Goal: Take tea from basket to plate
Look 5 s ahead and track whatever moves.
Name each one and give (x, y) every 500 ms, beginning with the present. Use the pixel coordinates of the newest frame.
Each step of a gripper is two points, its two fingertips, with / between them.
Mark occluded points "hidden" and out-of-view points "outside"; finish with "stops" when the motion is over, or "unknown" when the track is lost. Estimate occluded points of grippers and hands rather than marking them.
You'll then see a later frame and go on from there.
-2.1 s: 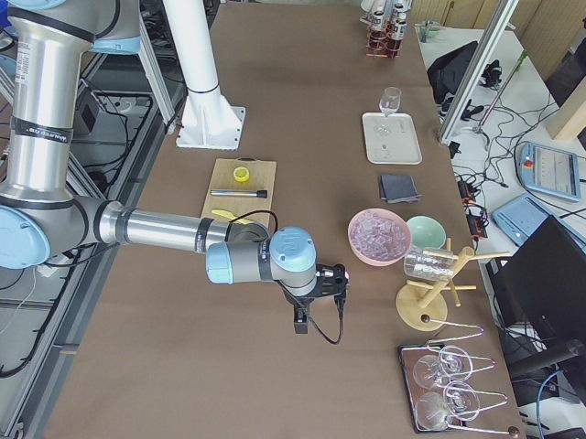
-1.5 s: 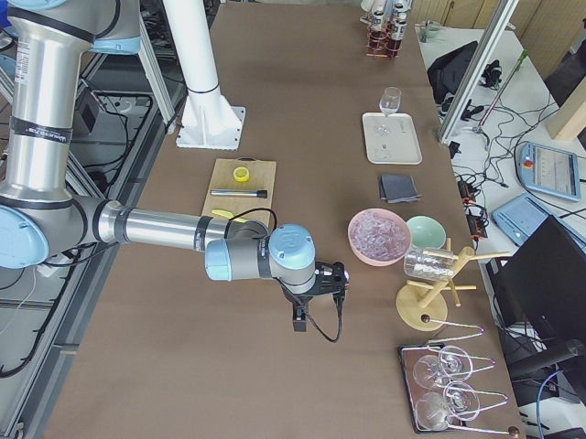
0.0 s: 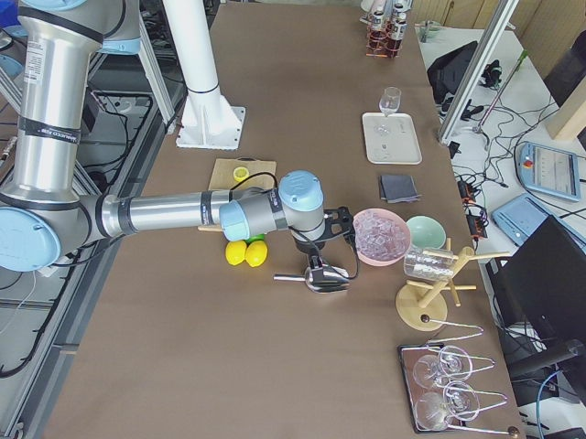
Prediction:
robot's right gripper: (312, 243)/(319, 272) (324, 213)/(336, 239) (333, 182)/(349, 206) (335, 161)/(353, 183) (333, 150)/(352, 171) (343, 144)/(365, 160) (351, 137)/(375, 150) (356, 146)/(382, 156) (354, 142)/(381, 148) (352, 135)/(378, 140) (345, 124)/(371, 128)

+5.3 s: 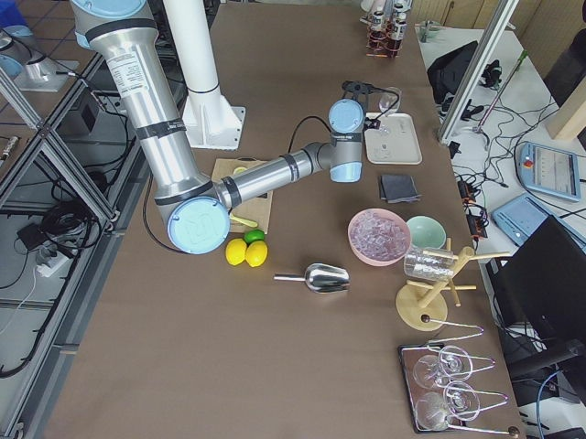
copper wire basket: (385, 38) (376, 27) (353, 35) (337, 46) (331, 66) (323, 85) (305, 105) (307, 115) (311, 124) stops
tea bottle with white cap: (395, 36) (388, 26) (367, 34) (352, 45) (347, 65) (339, 85) (319, 106) (321, 116) (324, 124) stops
tea bottle with white cap: (376, 30) (369, 19) (347, 24) (331, 34) (324, 55) (314, 76) (296, 94) (298, 105) (301, 114) stops
tea bottle with white cap: (394, 24) (385, 14) (364, 18) (348, 27) (341, 46) (332, 64) (315, 85) (318, 94) (321, 101) stops
robot's left gripper: outside outside outside outside (343, 9)/(348, 8) (325, 35)/(331, 35) (313, 57)/(319, 57) (313, 70)/(319, 69) (310, 78)/(315, 77) stops
robot's right gripper: (342, 118)/(368, 123) (339, 119)/(364, 124) (337, 118)/(362, 123) (336, 118)/(361, 122) (335, 117)/(361, 122) (335, 118)/(360, 123) (333, 121)/(358, 126) (332, 121)/(358, 126) (333, 121)/(359, 126) (334, 120)/(359, 125) (328, 106)/(353, 110)

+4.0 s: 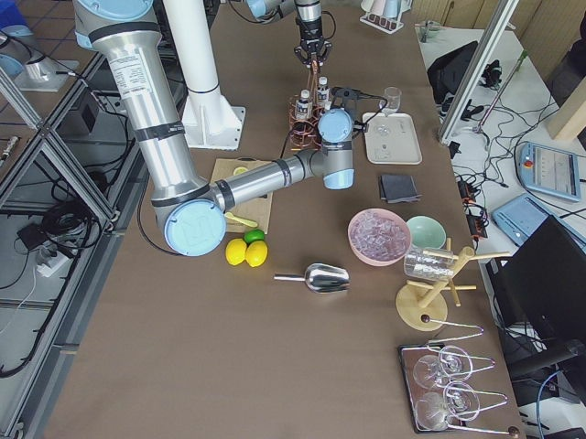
robot's right gripper: (333, 121)/(359, 126) (334, 121)/(359, 125) (329, 107)/(354, 111) (315, 96)/(338, 100) (311, 98)/(333, 102) (311, 101)/(334, 105) (316, 104)/(338, 108) (318, 106)/(338, 110) (322, 107)/(332, 109) (322, 105)/(330, 107) (323, 92)/(331, 94)

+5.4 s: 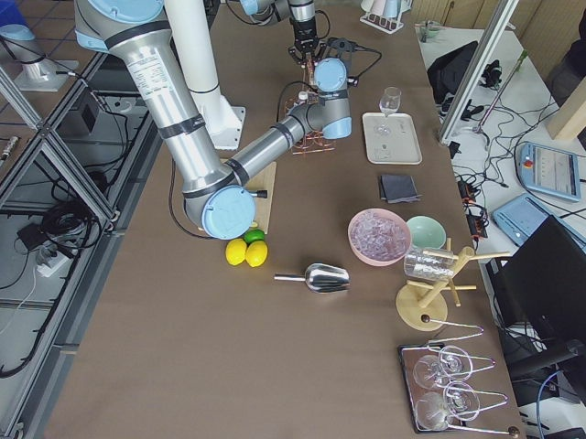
copper wire basket: (311, 126) (310, 124) (309, 122) (309, 119) (317, 104) (325, 89) (342, 67) (364, 40) (373, 36) (380, 36) (386, 36)
tea bottle with white cap: (336, 92) (353, 99) (371, 106) (387, 113) (390, 123) (394, 133) stops
tea bottle with white cap: (301, 116) (300, 115) (299, 113) (299, 110) (307, 94) (315, 79) (333, 56) (356, 31) (366, 27) (373, 27) (379, 27)
tea bottle with white cap: (318, 103) (316, 102) (315, 100) (314, 98) (323, 83) (332, 69) (350, 49) (371, 25) (380, 22) (387, 23) (393, 23)
robot's left gripper: (306, 76)/(311, 75) (306, 76)/(311, 75) (306, 75)/(311, 74) (305, 71)/(311, 70) (311, 57)/(316, 56) (325, 37)/(330, 36) (345, 4)/(350, 4) outside outside outside outside
robot's right gripper: (333, 79)/(342, 81) (342, 68)/(351, 70) (365, 69)/(374, 71) (387, 84)/(396, 85) (394, 102)/(402, 103) (396, 110)/(404, 112) (397, 107)/(404, 110) (396, 108)/(403, 111) (393, 109)/(401, 112) (392, 110)/(399, 113) (388, 107)/(402, 114)

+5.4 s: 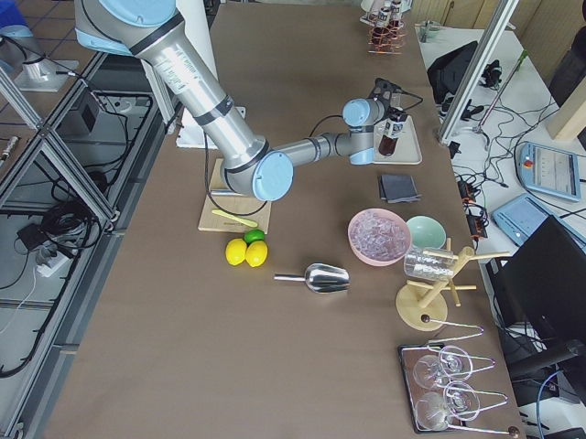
robot's left gripper: outside outside outside outside outside outside outside outside outside outside/(323, 1) outside/(319, 1)
robot's right gripper: (382, 104)/(402, 114) (372, 107)/(393, 118) (364, 129)/(385, 143) (356, 168)/(375, 187) (323, 208)/(336, 233) (290, 261)/(298, 291) (286, 293)/(290, 325) (303, 289)/(304, 322) (306, 289)/(307, 321) (310, 293)/(312, 324) (318, 292)/(315, 323)

